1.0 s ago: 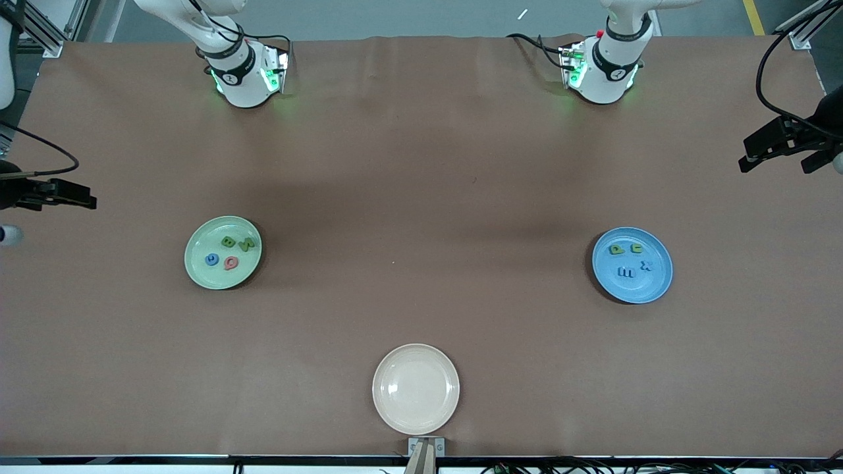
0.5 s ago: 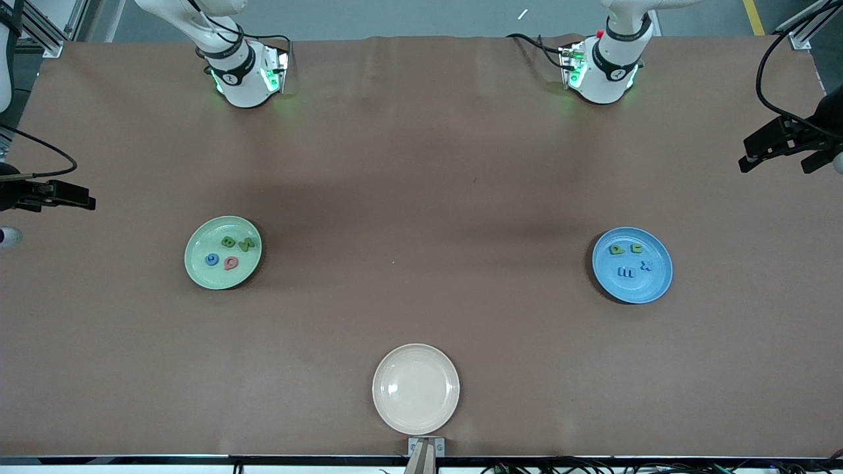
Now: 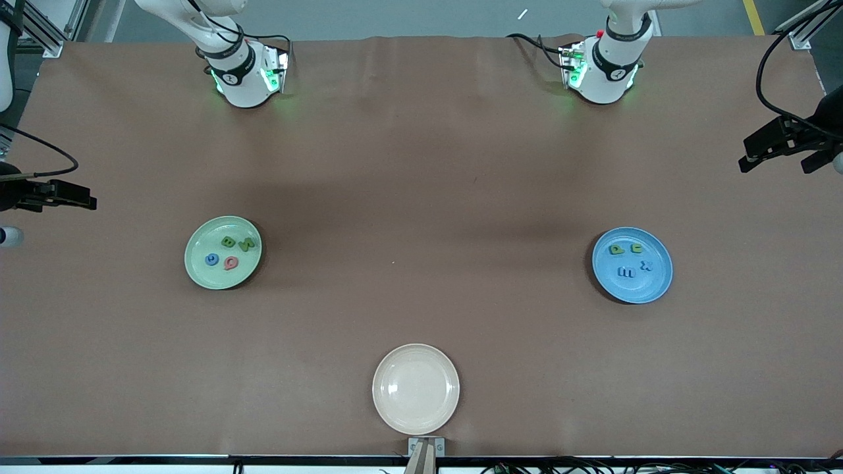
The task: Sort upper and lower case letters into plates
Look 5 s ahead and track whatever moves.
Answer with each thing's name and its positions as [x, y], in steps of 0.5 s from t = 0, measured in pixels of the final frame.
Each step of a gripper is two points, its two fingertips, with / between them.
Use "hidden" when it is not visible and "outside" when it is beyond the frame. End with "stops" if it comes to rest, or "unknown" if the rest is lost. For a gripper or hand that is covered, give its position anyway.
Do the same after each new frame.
robot's right gripper: [44, 207]/[94, 205] [47, 209]/[97, 205] [35, 210]/[87, 207] [31, 212]/[85, 208] [47, 212]/[99, 209] [56, 212]/[108, 210] [28, 206]/[81, 204] [26, 181]/[79, 179] [19, 152]/[73, 149] [25, 153]/[80, 149] [27, 153]/[81, 149]

